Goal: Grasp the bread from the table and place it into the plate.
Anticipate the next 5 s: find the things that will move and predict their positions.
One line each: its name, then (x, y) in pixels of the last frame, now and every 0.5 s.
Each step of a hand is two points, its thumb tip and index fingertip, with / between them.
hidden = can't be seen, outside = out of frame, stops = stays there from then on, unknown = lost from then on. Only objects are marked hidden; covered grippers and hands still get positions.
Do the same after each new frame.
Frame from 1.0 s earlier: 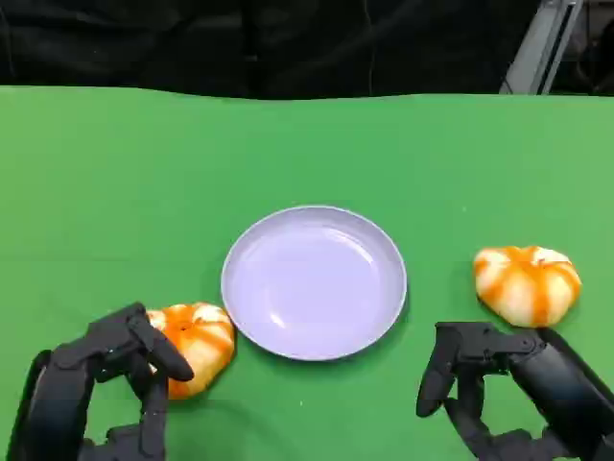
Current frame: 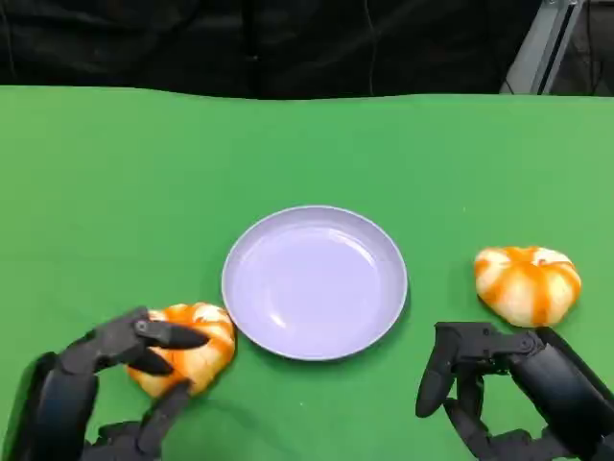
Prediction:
orange striped bread bun: (180, 350) (180, 350) (179, 348) (176, 341) (181, 317) (236, 276) (286, 275) (303, 310) stops
left robot hand: (187, 383)/(206, 339) (199, 419)/(191, 289) (196, 391)/(199, 301) (193, 356)/(201, 311) (195, 343)/(201, 297) (245, 309)/(255, 262) (279, 300)/(306, 235) (267, 323)/(314, 225) (249, 325)/(295, 211) (220, 344)/(244, 314) (165, 386)/(205, 387)
right robot hand: (447, 401)/(421, 413) (444, 402)/(418, 415) (445, 401)/(419, 414) (445, 401)/(419, 413) (445, 401)/(419, 413) (446, 402)/(420, 415) (446, 404)/(420, 417) (446, 405)/(420, 417) (444, 404)/(418, 417) (442, 406)/(416, 420) (450, 412)/(424, 426)

